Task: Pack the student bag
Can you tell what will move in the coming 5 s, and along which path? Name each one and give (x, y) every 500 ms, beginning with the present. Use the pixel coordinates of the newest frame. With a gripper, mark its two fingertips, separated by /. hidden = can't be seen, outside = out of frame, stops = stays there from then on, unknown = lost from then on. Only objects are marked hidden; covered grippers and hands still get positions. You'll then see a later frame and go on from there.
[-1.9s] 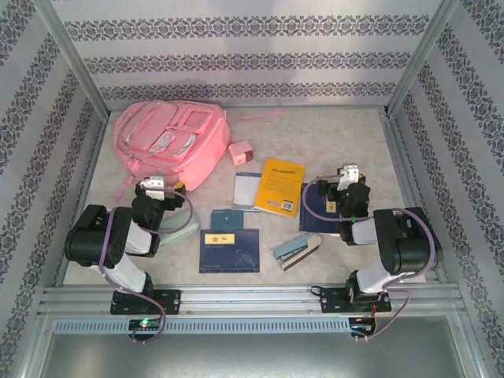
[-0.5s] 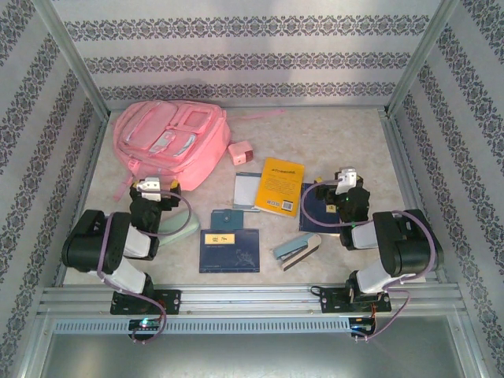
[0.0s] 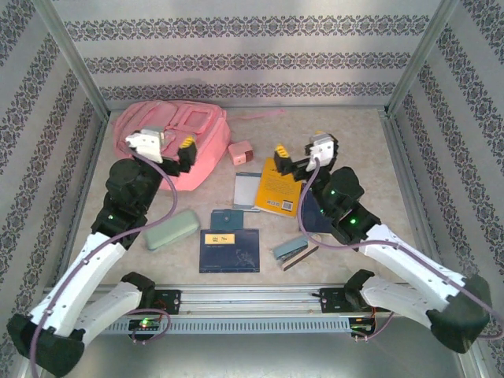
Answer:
pink backpack: (172, 143) (172, 143) (172, 143) (172, 143) (172, 143) (173, 144) (185, 143) (196, 143) (198, 143) (198, 142) (195, 139)
small pink pencil sharpener: (241, 152) (241, 152) (241, 152) hidden hidden hidden hidden hidden hidden (268, 152) (268, 152)
yellow book: (280, 187) (280, 187) (280, 187) (280, 187) (280, 187) (280, 187) (286, 188) (291, 190) stops
robot's left gripper: (154, 131)/(189, 137) (176, 184)/(207, 190) (160, 197)/(189, 191) (130, 196)/(161, 184) (125, 196)/(156, 184) (121, 196)/(153, 184) (121, 199)/(152, 186) (133, 198)/(162, 185) stops
robot's right gripper: (282, 144)/(315, 134) (271, 178)/(301, 162) (251, 176)/(279, 176) (200, 155)/(219, 163) (190, 156)/(196, 159) (206, 154)/(208, 154) (247, 132)/(261, 131) (229, 152)/(250, 154) (229, 156)/(237, 163) (227, 156)/(232, 164) (230, 148)/(230, 148)

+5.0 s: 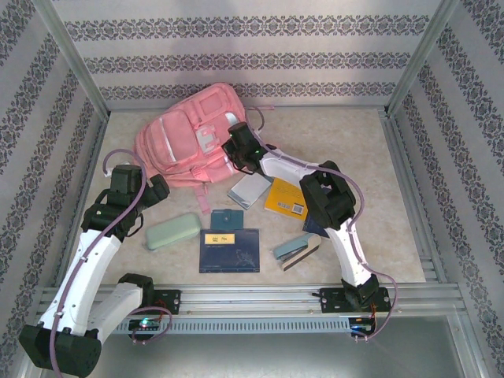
pink backpack: (195, 139) (198, 135) (204, 149) (207, 157) (207, 157) (207, 157) (206, 156) (203, 154) (205, 154) (209, 157) (211, 157)
robot's left gripper: (130, 198)/(159, 184) (128, 198)/(157, 184) (123, 197)/(152, 183) (123, 197)/(152, 183) (128, 198)/(156, 184) (130, 199)/(158, 185) (129, 199)/(158, 185) (130, 199)/(159, 185) (145, 203)/(171, 191) (158, 196)/(181, 181) (162, 183)/(182, 168)
robot's right gripper: (229, 148)/(230, 149) (223, 130)/(223, 131) (240, 139)/(242, 142) (255, 147)/(265, 154) (235, 174)/(246, 181) (209, 167)/(218, 171) (209, 179)/(218, 182) (207, 174)/(208, 174) (195, 153)/(195, 153) (211, 163)/(212, 164) (209, 143)/(219, 150)

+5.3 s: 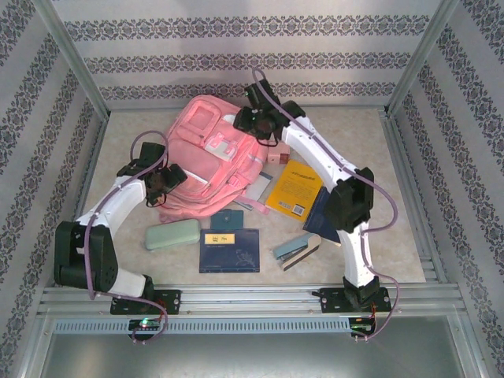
pink backpack: (212, 158) (213, 158) (213, 156) (213, 155) (215, 149) (222, 154) (226, 158) (223, 157) (220, 156) stops
robot's left gripper: (161, 194)/(180, 178) (162, 205)/(181, 190) (163, 207)/(182, 191) (164, 207)/(182, 192) (162, 184)/(181, 171) (164, 165)/(185, 156) (208, 201)/(230, 200) (221, 203)/(240, 202) (224, 205)/(239, 204) (223, 201)/(234, 201) (223, 198)/(228, 198)
robot's right gripper: (239, 125)/(251, 130) (252, 136)/(264, 140) (254, 138)/(256, 140) (252, 139)/(253, 140) (253, 132)/(253, 132) (264, 136)/(264, 137) (261, 140)/(261, 141) (260, 144)/(260, 145) stops

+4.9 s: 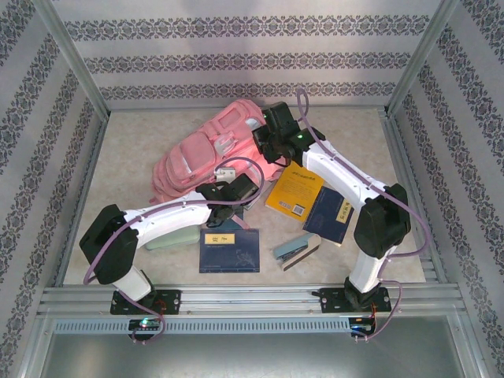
pink backpack: (219, 155) (219, 156) (222, 154) (228, 151) (232, 150) (232, 152) (230, 153) (232, 153) (234, 153) (234, 151) (236, 148)
robot's left gripper: (223, 198)/(229, 198) (222, 197)/(224, 197) (215, 198)/(215, 198) (208, 203)/(209, 203) (205, 207)/(205, 207) (209, 209)/(210, 209) (214, 206)/(214, 206) (217, 204)/(217, 204) (222, 205)/(222, 205) (221, 204)/(221, 204) (219, 195)/(220, 195)
robot's right gripper: (257, 142)/(257, 143) (259, 142)/(259, 142) (264, 136)/(264, 137) (266, 130)/(266, 130) (275, 127)/(276, 128) (280, 113)/(298, 117) (275, 125)/(297, 122) (264, 181)/(276, 187) (238, 178)/(248, 186) (237, 176)/(237, 176) (245, 164)/(246, 164)

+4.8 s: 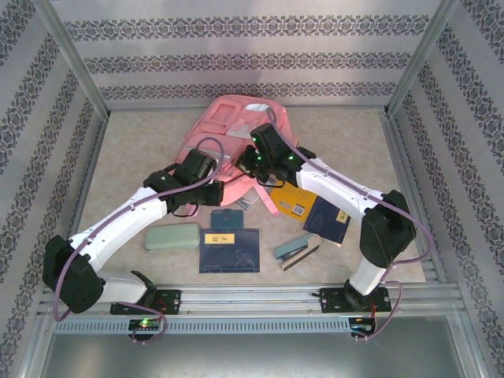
pink backpack: (235, 147) (239, 148) (235, 150) (219, 160) (215, 162) (215, 161) (213, 161) (213, 161) (211, 160) (211, 159) (216, 158)
robot's left gripper: (220, 195)/(220, 195) (218, 197)/(218, 197) (217, 197)/(217, 197) (222, 201)/(222, 201) (232, 206)/(233, 206) (233, 206)/(233, 206) (232, 207)/(232, 207) (231, 206)/(232, 206) (231, 206)/(232, 206) (232, 206)/(232, 206) (222, 206)/(222, 206)
robot's right gripper: (239, 165)/(240, 166) (250, 164)/(250, 164) (257, 157)/(258, 157) (245, 147)/(254, 151) (267, 155)/(278, 162) (245, 177)/(255, 186) (238, 179)/(247, 188) (242, 184)/(251, 193) (237, 185)/(243, 192) (246, 186)/(246, 187) (252, 181)/(253, 181)

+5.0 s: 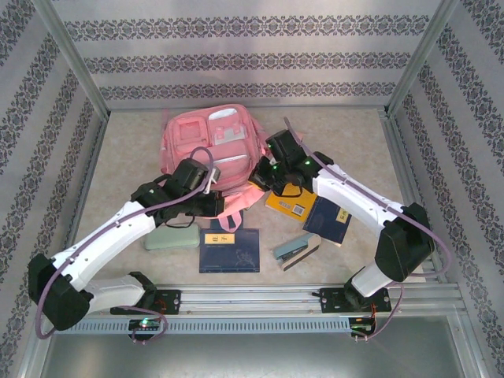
pink backpack: (216, 158) (219, 158) (220, 163) (222, 159) (224, 156) (224, 154) stops
robot's left gripper: (222, 206)/(223, 206) (213, 209)/(213, 209) (210, 211)/(210, 211) (225, 201)/(226, 201) (235, 203)/(235, 203) (237, 201)/(238, 201) (239, 200)/(240, 200) (239, 200)/(239, 200) (229, 197)/(230, 197) (222, 196)/(222, 196) (213, 195)/(213, 195)
robot's right gripper: (252, 181)/(253, 181) (260, 175)/(261, 176) (265, 159)/(276, 165) (253, 166)/(263, 173) (243, 181)/(251, 191) (246, 178)/(254, 188) (248, 182)/(256, 194) (251, 186)/(252, 187) (255, 181)/(256, 182) (259, 178)/(259, 179) (263, 177)/(264, 177)

